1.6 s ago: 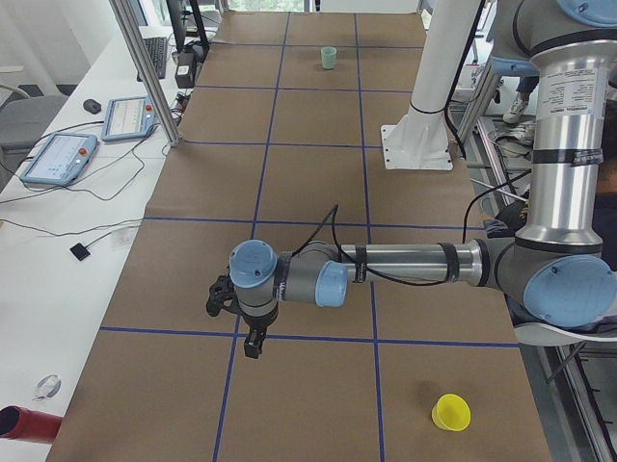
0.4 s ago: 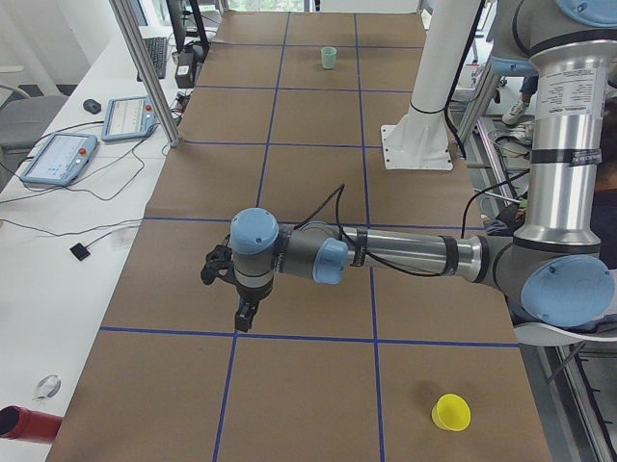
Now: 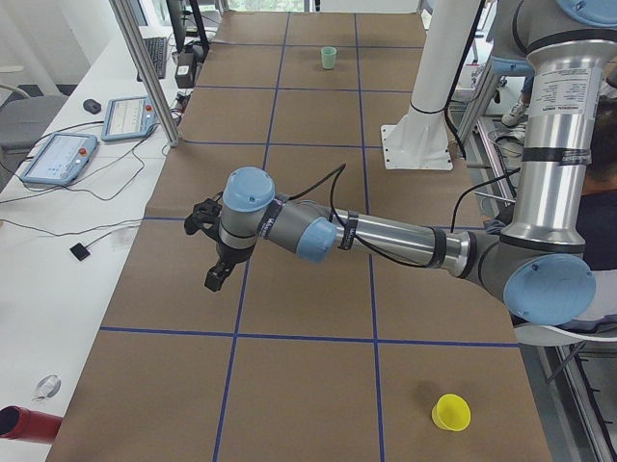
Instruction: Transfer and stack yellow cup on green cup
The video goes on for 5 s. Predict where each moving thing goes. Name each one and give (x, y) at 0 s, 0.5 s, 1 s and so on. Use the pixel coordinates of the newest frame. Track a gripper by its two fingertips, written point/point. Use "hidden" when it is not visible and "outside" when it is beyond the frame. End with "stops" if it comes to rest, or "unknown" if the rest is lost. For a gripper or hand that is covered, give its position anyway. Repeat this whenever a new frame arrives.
robot's left gripper: (218, 288)/(240, 262) (211, 281)/(234, 256) (210, 286)/(228, 258) (218, 304)/(224, 273) (245, 323)/(234, 293) (281, 361)/(254, 338) (336, 381)/(297, 375) (393, 391)/(350, 404) (424, 403)/(387, 426) (429, 374)/(401, 399) (433, 361)/(411, 388)

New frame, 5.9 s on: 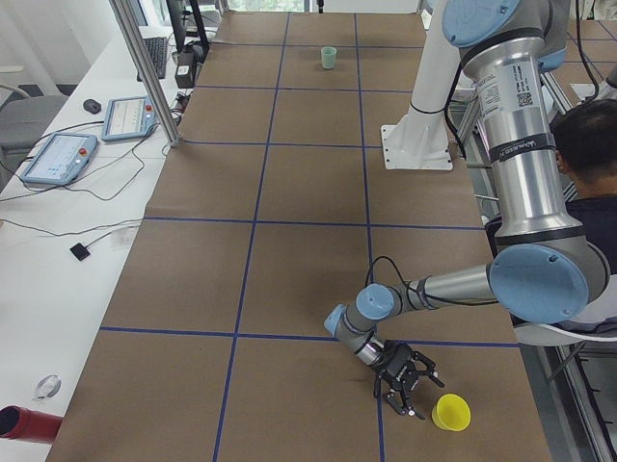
yellow cup: (450, 412) (450, 412) (451, 412) (454, 414) (454, 411) (455, 408) (462, 419) (451, 440) (439, 460) (395, 455) (351, 449)
robot's left gripper: (443, 388)/(425, 418) (455, 394)/(440, 427) (462, 402)/(450, 436) (466, 404)/(456, 438) (467, 409)/(459, 436) (467, 403)/(458, 429) (478, 415)/(465, 441) (476, 448)/outside outside outside outside

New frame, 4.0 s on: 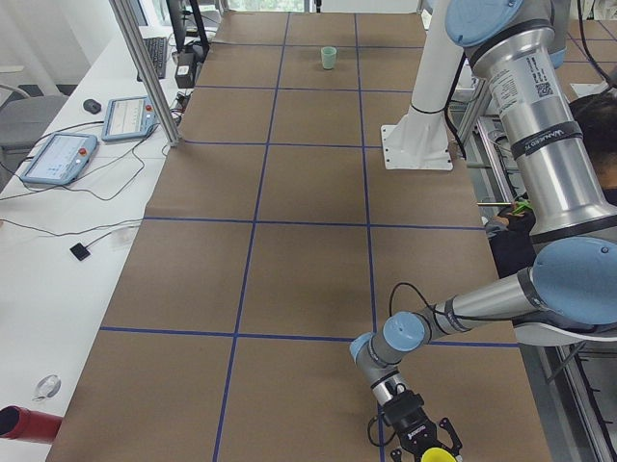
yellow cup: (439, 460) (394, 455) (349, 449) (306, 435) (272, 367) (237, 299) (216, 239) (231, 203) (250, 171) (266, 150) (281, 135)
robot's left gripper: outside outside outside outside/(288, 454) (238, 391)/(226, 373) (209, 318)/(210, 299) (206, 251)/(215, 233) (222, 213)/(237, 198) (243, 178)/(261, 168) (272, 158)/(292, 154) (284, 148)/(304, 146)
robot's right gripper: (319, 15)/(317, 7) (315, 14)/(313, 5) (313, 13)/(311, 5) (313, 13)/(311, 5) (314, 14)/(312, 6) (313, 14)/(311, 8) (311, 14)/(309, 8) (308, 12)/(306, 7) (304, 10)/(300, 6) (298, 7)/(293, 2) (294, 4)/(289, 2)

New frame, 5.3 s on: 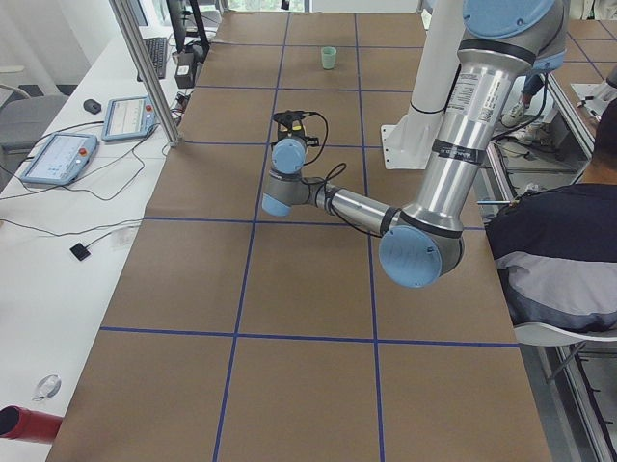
yellow cup: (290, 125) (299, 118) (308, 101) (309, 102) (309, 103) (312, 102) (315, 100) (317, 99) stops
robot's left gripper: (288, 142)/(308, 140) (292, 130)/(310, 128) (301, 104)/(319, 102) (303, 97)/(320, 95) (301, 106)/(318, 103) (303, 106)/(320, 104) (307, 105)/(324, 103) (309, 103)/(326, 101) (310, 102)/(327, 100) (312, 103)/(330, 101) (314, 103)/(333, 101)
robot's right gripper: (286, 10)/(283, 10) (277, 30)/(278, 30) (278, 40)/(282, 41) (285, 55)/(290, 54) (294, 70)/(298, 67) (303, 85)/(305, 79) (308, 91)/(308, 84) (312, 95)/(312, 89) (314, 97)/(313, 93) stops

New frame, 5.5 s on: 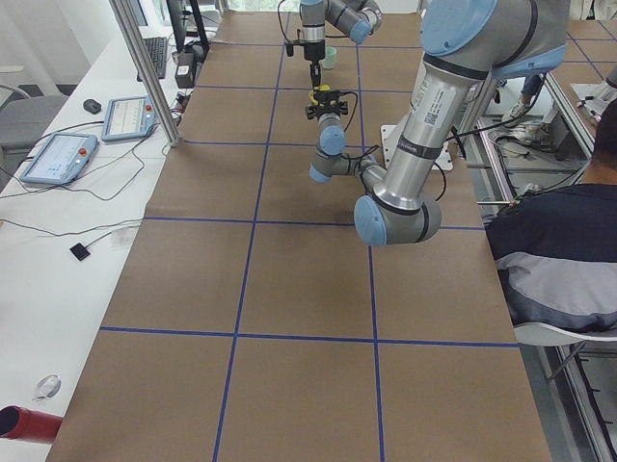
yellow cup: (320, 96) (310, 89) (301, 81) (292, 65) (283, 46) (277, 29) (290, 20) (303, 12) (313, 6) (314, 9) (316, 14)
robot's left gripper: (315, 104)/(338, 101) (315, 103)/(338, 101) (308, 100)/(331, 96) (288, 109)/(310, 104) (257, 132)/(278, 126) (247, 168)/(269, 161) (253, 220)/(274, 208) (251, 252)/(268, 231) (259, 307)/(274, 281) (265, 317)/(279, 290) (265, 317)/(279, 290)
robot's right gripper: (311, 95)/(311, 95) (303, 89)/(303, 89) (295, 79)/(295, 79) (278, 60)/(278, 59) (265, 38)/(265, 38) (274, 20)/(274, 20) (291, 9)/(291, 9) (302, 7)/(302, 6) outside (311, 5)/(311, 4) (314, 7)/(314, 7)

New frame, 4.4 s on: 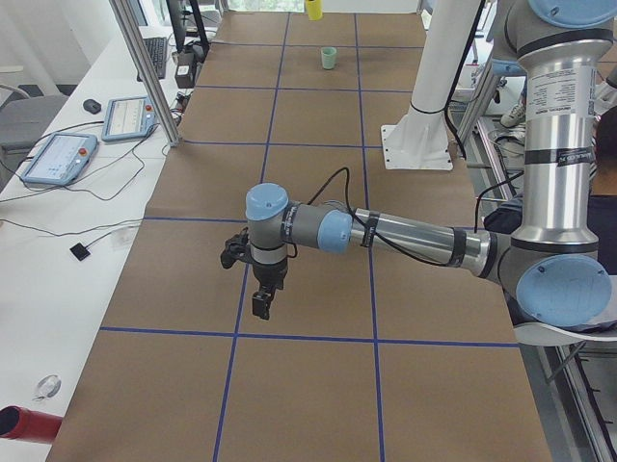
yellow cup: (313, 9) (316, 14) (318, 20) (323, 27) (327, 35) (328, 39) (328, 41) (327, 43) (328, 47) (328, 52) (329, 54)
robot's right gripper: (311, 4)/(310, 4) (314, 6)/(314, 6) (313, 18)/(313, 17) (317, 29)/(317, 28) (322, 34)/(322, 33) (324, 37)/(323, 36) (323, 39)/(323, 38) (321, 40)/(321, 39) (321, 43)/(318, 39) (320, 41)/(317, 35) (313, 32)/(309, 25)

